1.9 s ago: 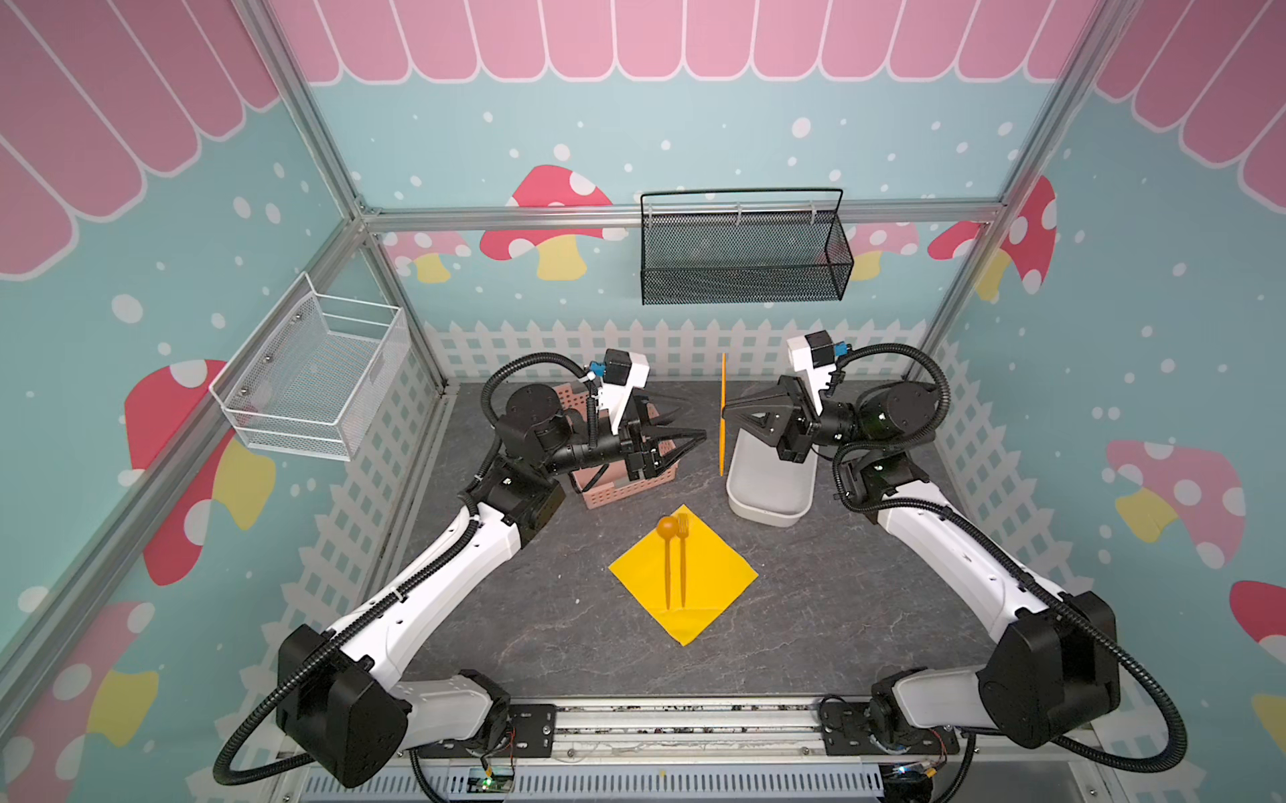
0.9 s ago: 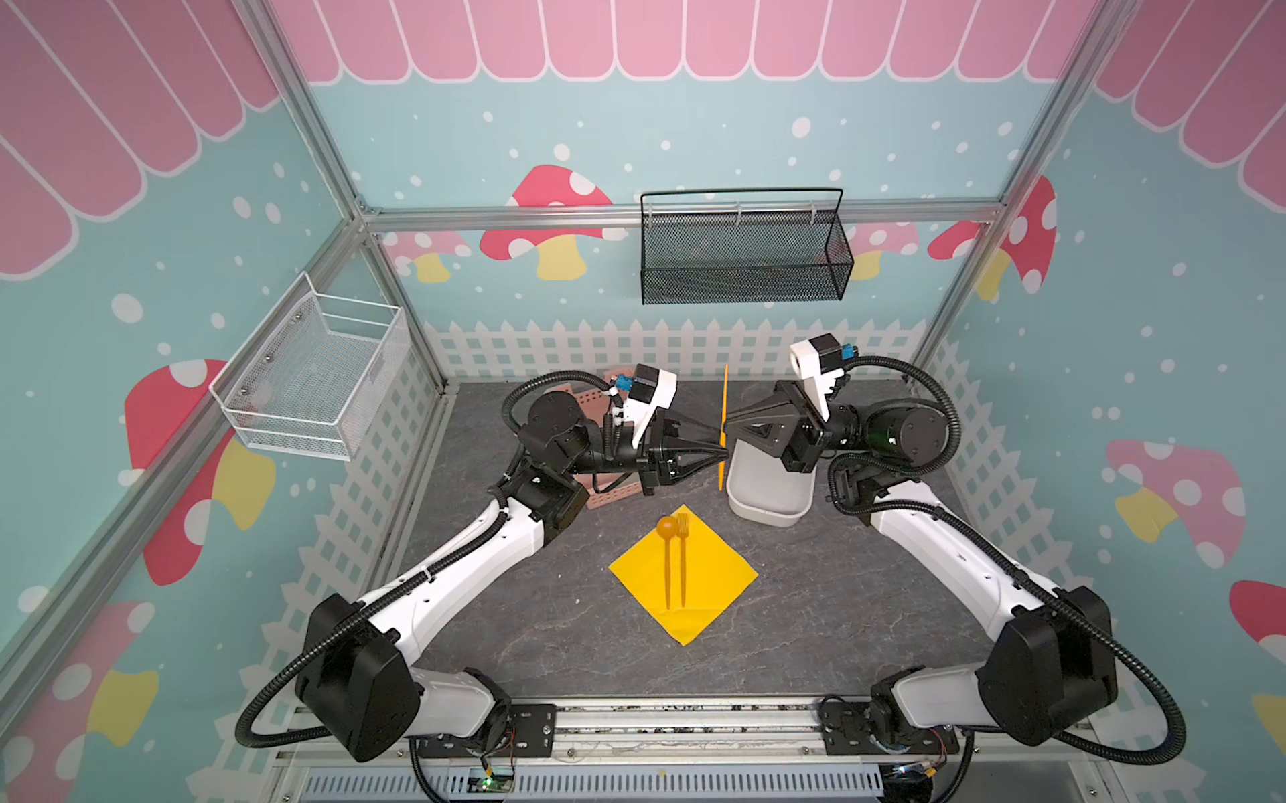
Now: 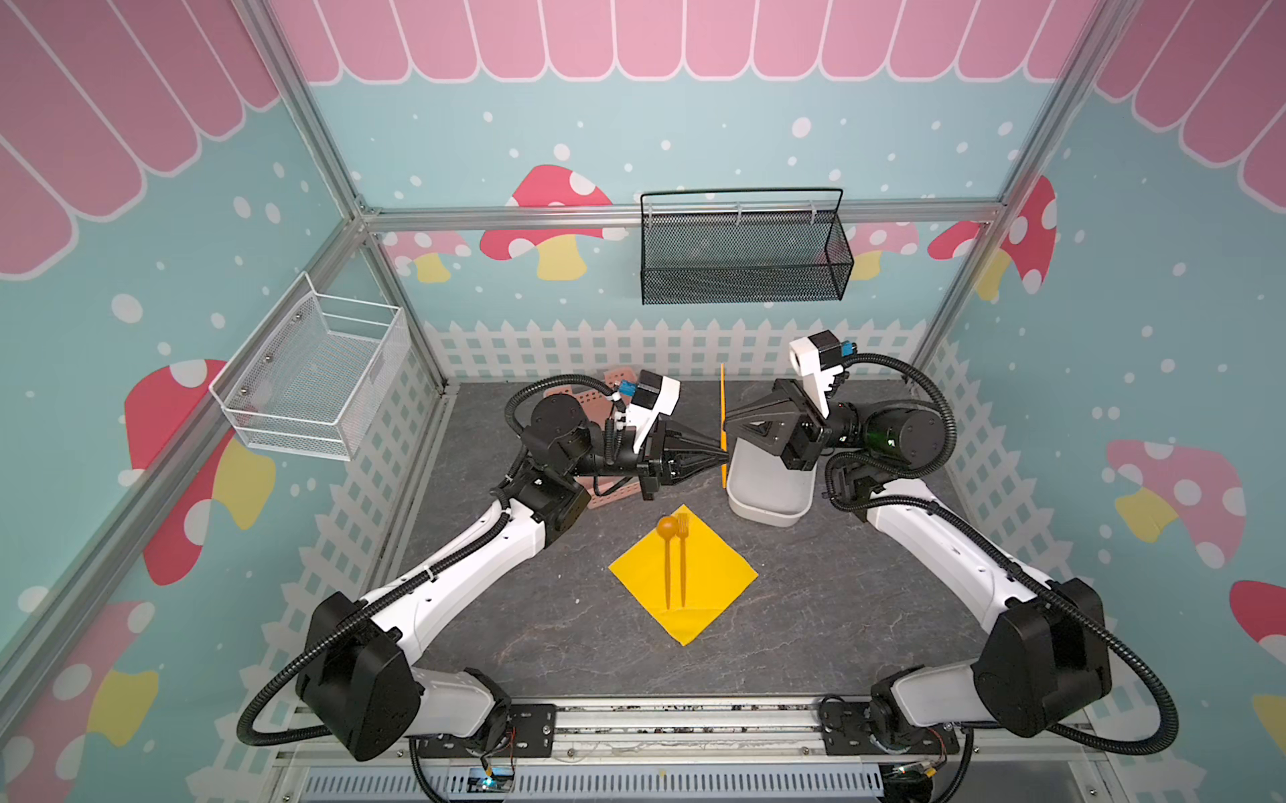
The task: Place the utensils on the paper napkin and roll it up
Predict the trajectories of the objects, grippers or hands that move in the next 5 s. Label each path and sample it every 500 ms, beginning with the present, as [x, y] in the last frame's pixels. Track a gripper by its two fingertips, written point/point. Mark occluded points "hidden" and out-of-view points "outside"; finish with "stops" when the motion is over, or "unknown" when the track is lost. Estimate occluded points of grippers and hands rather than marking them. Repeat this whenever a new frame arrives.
orange plastic knife: [723, 426] [719, 430] [719, 450] [695, 488] [677, 526] [697, 554] stops
robot's left gripper: [728, 453]/[728, 456] [723, 457]/[723, 459] [718, 475]/[719, 476] [696, 511]/[697, 511] [677, 552]/[679, 552] [702, 564]/[703, 564] [704, 573]/[706, 573] stops
robot's right gripper: [725, 423]/[724, 421] [723, 426]/[719, 413] [724, 406]/[727, 401] [759, 418]/[764, 416] [766, 430]/[770, 429] [769, 432]/[773, 430] [785, 435]/[789, 433] stops

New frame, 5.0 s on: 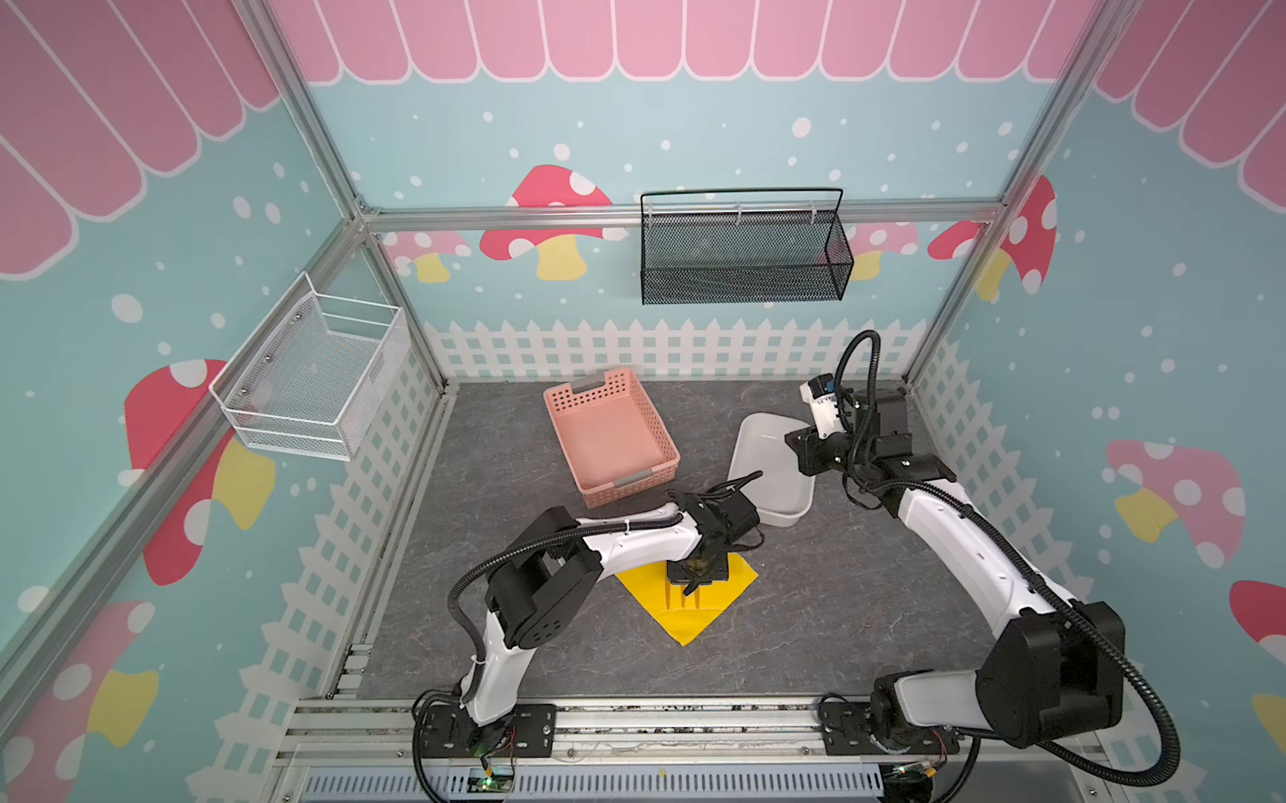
robot's left gripper: [696, 575]/[698, 575] [694, 575]/[699, 575] [695, 573]/[701, 573] [694, 573]/[702, 573] [695, 542]/[704, 542] [659, 510]/[668, 510] [648, 521]/[655, 519] [636, 522]/[641, 520] stops
robot's right gripper: [785, 438]/[790, 437] [785, 438]/[790, 437] [786, 438]/[790, 437] [786, 438]/[790, 436] [783, 440]/[795, 436] [770, 451]/[782, 446] [728, 495]/[736, 490] [702, 571]/[710, 551] [696, 644]/[693, 612] [690, 645]/[686, 611] [687, 633]/[685, 610]

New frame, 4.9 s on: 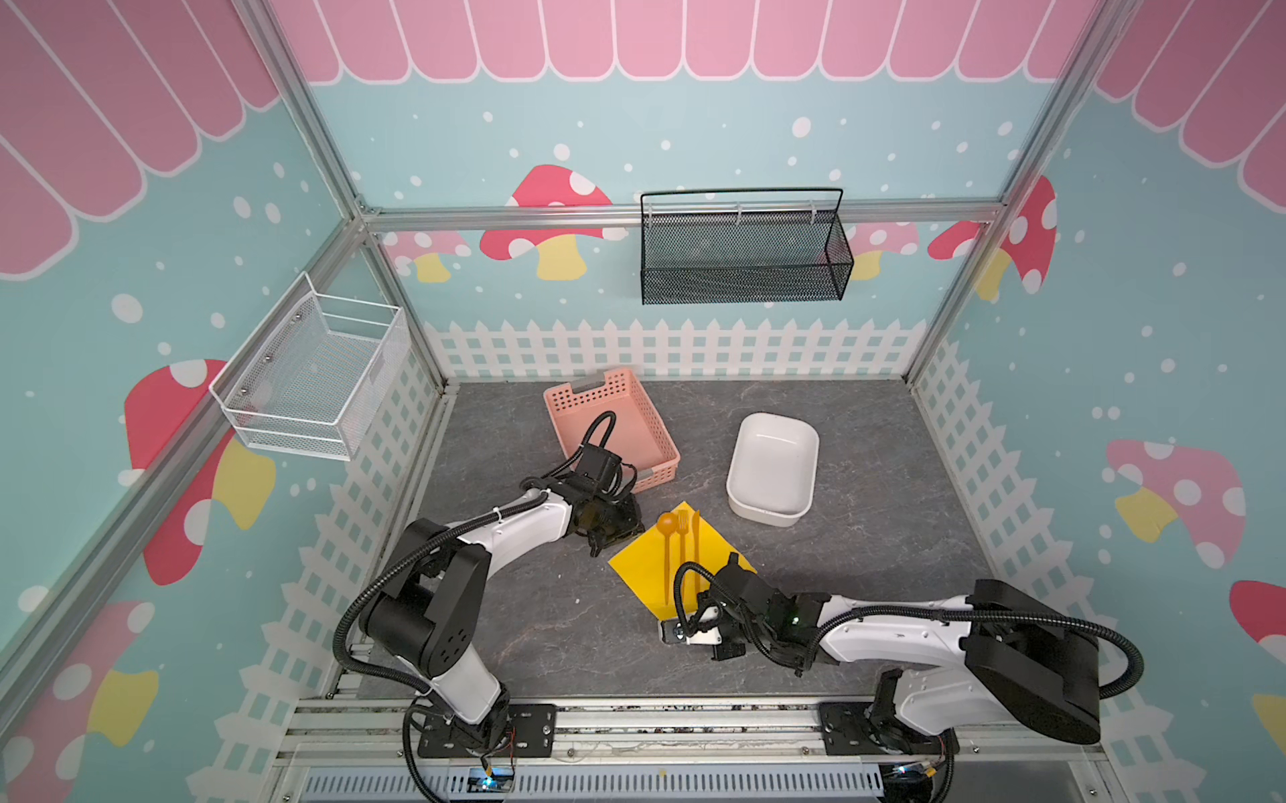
robot's left gripper: [636, 530]/[641, 527] [636, 530]/[642, 528] [647, 539]/[649, 538] [648, 568]/[649, 568] [648, 571]/[648, 570] [646, 575]/[647, 575] [654, 586]/[654, 586] [652, 593]/[653, 593] stops
robot's right gripper: [688, 636]/[685, 606] [685, 627]/[684, 623] [687, 621]/[687, 620] [684, 605]/[684, 604] [679, 593]/[679, 591] [681, 582]/[681, 580] [683, 578]/[683, 577] [686, 576]/[686, 574] [687, 572]/[687, 571] [686, 572]/[687, 567] [683, 556]/[689, 542]

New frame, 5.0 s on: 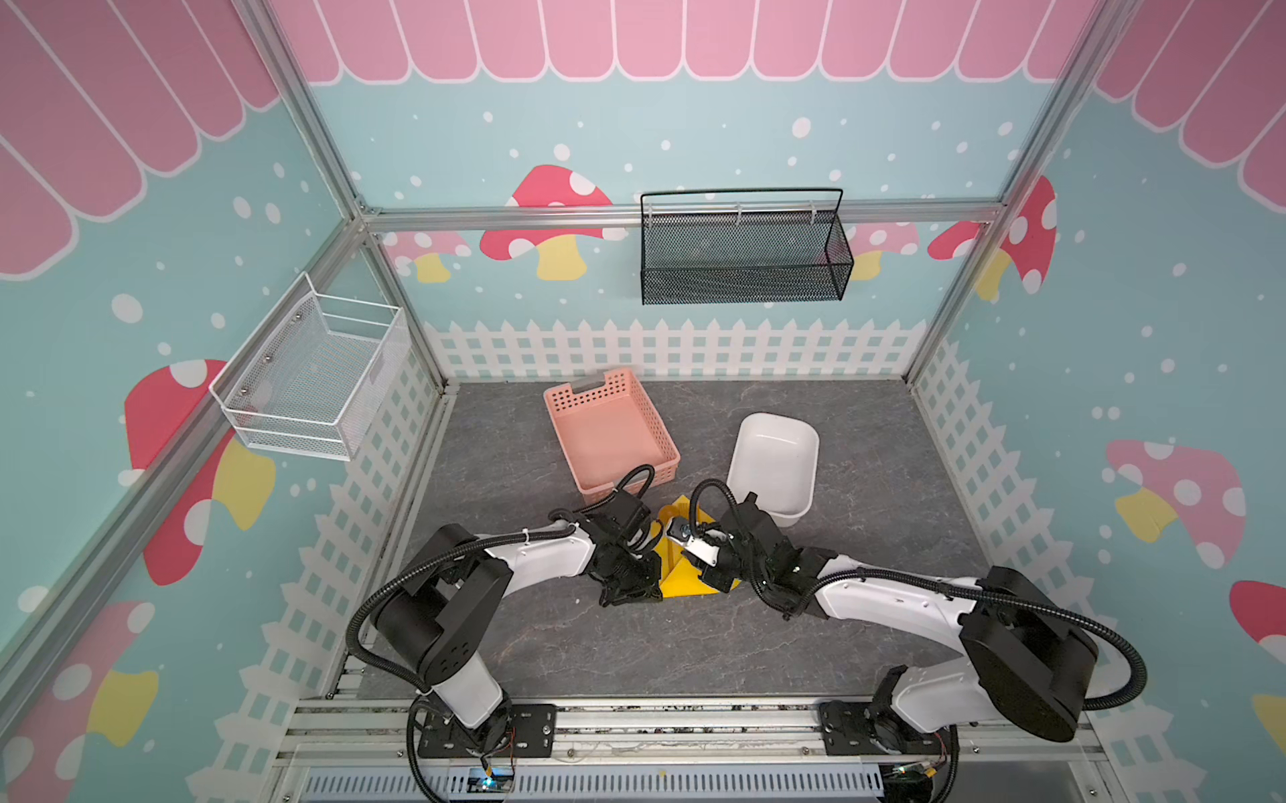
robot's right gripper: [683, 554]/[688, 540] [691, 553]/[694, 551] [696, 577]/[697, 577] [708, 580]/[709, 580] [704, 578]/[705, 578] [704, 578]/[705, 578] [707, 583]/[709, 582] [703, 587]/[704, 587] [718, 587]/[720, 586] [702, 580]/[703, 579] [706, 594]/[708, 594]

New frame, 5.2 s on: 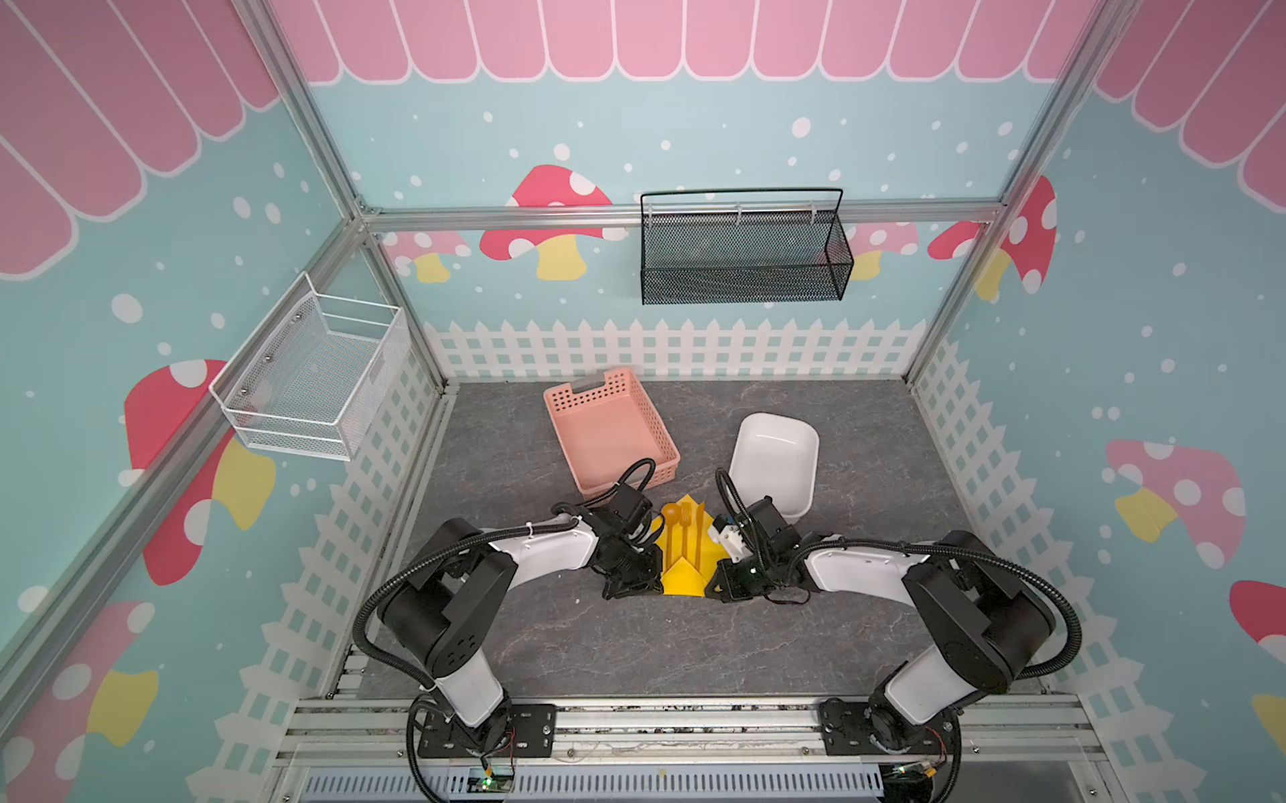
robot's left gripper: [661, 591]/[662, 591] [684, 575]/[685, 575] stops
robot's right gripper: [706, 594]/[708, 594] [706, 594]/[707, 594] [705, 594]/[708, 594] [709, 566]/[718, 565] [742, 569]/[763, 575] [735, 571]/[751, 579] [736, 573]/[746, 584] [735, 561]/[742, 572] stops

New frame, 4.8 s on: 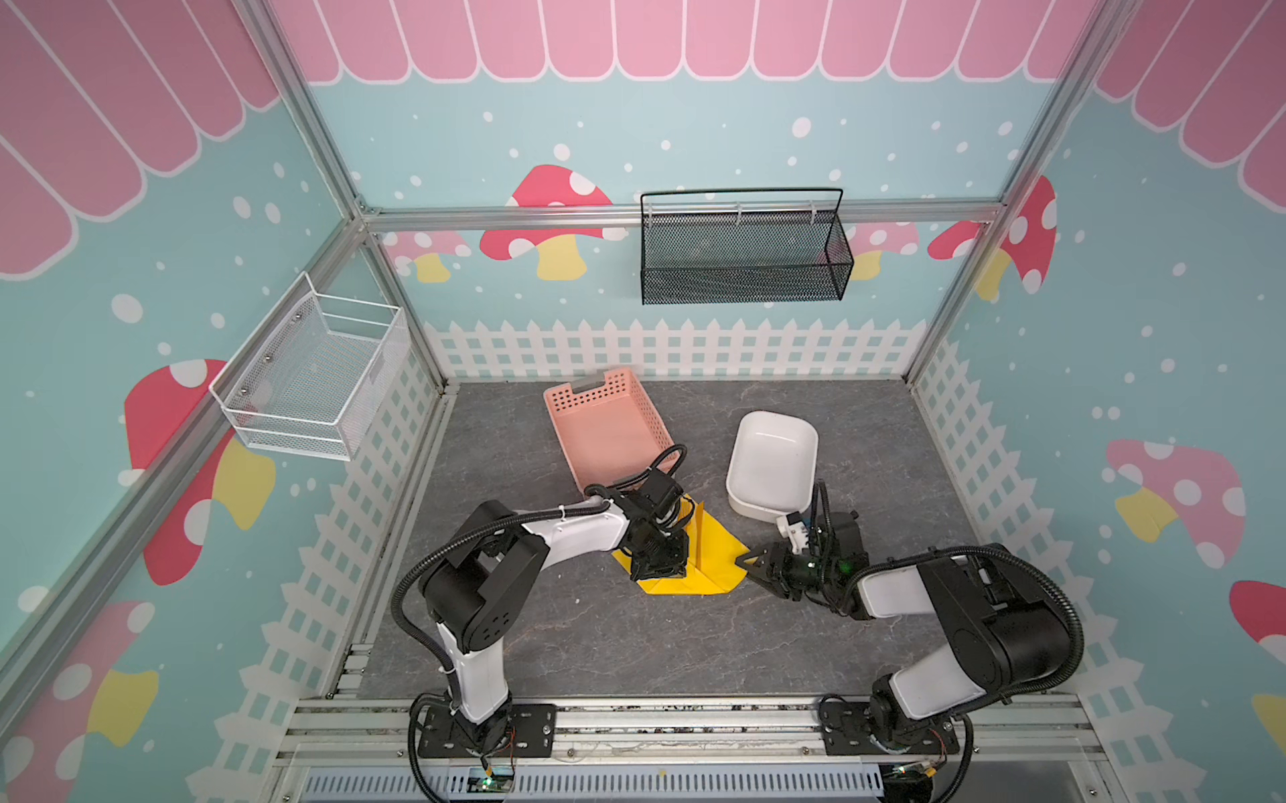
robot's right gripper: [737, 562]/[745, 573] [740, 560]/[744, 567] [741, 556]/[746, 564] [744, 558]/[745, 559] [740, 561]/[741, 561] [736, 559]/[737, 559] [733, 553]/[733, 553] [723, 548]/[724, 548] [706, 543]/[706, 544] [688, 549]/[689, 549] [683, 552]/[683, 552]

